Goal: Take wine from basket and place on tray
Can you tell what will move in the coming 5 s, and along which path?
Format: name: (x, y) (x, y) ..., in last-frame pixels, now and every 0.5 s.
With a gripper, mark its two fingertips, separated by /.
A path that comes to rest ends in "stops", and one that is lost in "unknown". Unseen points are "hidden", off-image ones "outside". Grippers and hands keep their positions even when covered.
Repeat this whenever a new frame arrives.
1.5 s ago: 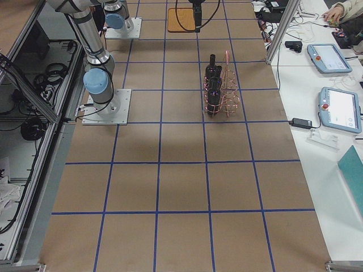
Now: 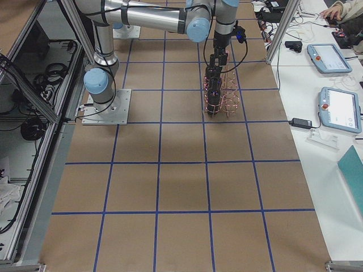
dark wine bottle: (214, 86) (214, 86) (214, 86) (214, 86) (214, 86) (214, 86) (214, 86) (214, 86) (213, 86) (213, 83) (210, 72)
black robot gripper: (213, 65)/(223, 65) (213, 68)/(224, 68) (213, 71)/(224, 72) (213, 75)/(225, 75) (214, 75)/(224, 76) (215, 76)/(223, 76) (215, 76)/(221, 76) (216, 77)/(219, 75) (216, 77)/(216, 75) (215, 73)/(214, 70) (212, 60)/(211, 57)

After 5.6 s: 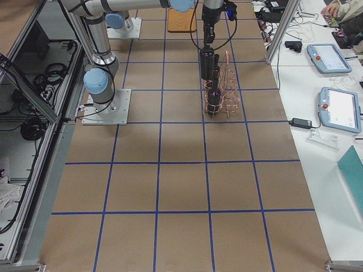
dark wine bottle: (208, 60) (192, 39) (191, 34) (191, 35) (190, 40) (189, 45) (189, 45) (189, 45) (190, 44) (190, 43) (191, 40)
black robot gripper: (208, 44)/(208, 41) (192, 21)/(192, 19) (190, 18)/(191, 15) (190, 19)/(190, 17) (189, 25)/(190, 22) (188, 30)/(189, 28) (195, 34)/(196, 31) (203, 37)/(203, 34) (202, 41)/(202, 37) (198, 44)/(198, 41) (195, 46)/(195, 43)

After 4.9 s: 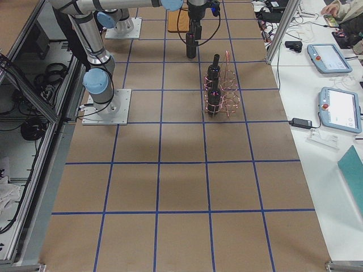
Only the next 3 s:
dark wine bottle: (191, 42) (188, 30) (185, 18) (182, 8) stops

